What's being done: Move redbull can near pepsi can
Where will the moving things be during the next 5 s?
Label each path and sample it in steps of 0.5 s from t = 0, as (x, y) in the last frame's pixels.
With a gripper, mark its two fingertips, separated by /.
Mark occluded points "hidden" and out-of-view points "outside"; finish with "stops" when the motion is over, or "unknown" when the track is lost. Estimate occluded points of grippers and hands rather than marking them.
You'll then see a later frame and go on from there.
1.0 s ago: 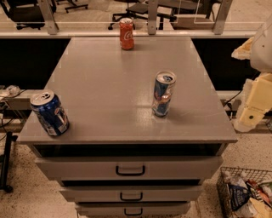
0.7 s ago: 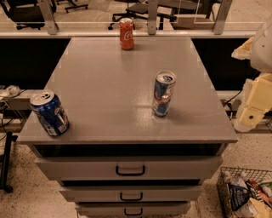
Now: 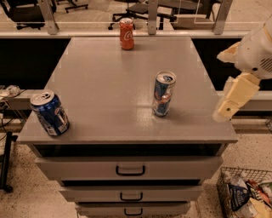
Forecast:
slim blue and silver Red Bull can: (164, 94) (164, 94) (164, 94) (164, 94) (165, 92) (169, 85) (171, 81) (163, 81) (143, 79) (118, 82) (94, 86)
robot gripper: (217, 118)/(218, 57) (197, 113)/(199, 60) (181, 115)/(182, 66) (166, 116)/(169, 74) (159, 105)/(166, 79) (161, 93)/(167, 76) (163, 89)/(169, 72) (156, 89)/(162, 71) (136, 88)/(142, 69) (112, 91)/(117, 72) (89, 94)/(93, 75)

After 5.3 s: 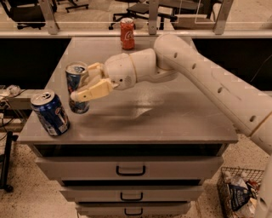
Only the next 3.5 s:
slim blue and silver Red Bull can: (78, 88) (70, 92) (68, 93) (68, 94) (69, 98) (67, 98) stops
robot gripper: (73, 97)/(77, 77) (65, 102)/(69, 82) (63, 103)/(67, 83) (64, 104)/(67, 80) (74, 117)/(63, 71) (85, 117)/(73, 67) (109, 110)/(100, 59) (128, 103)/(124, 52)

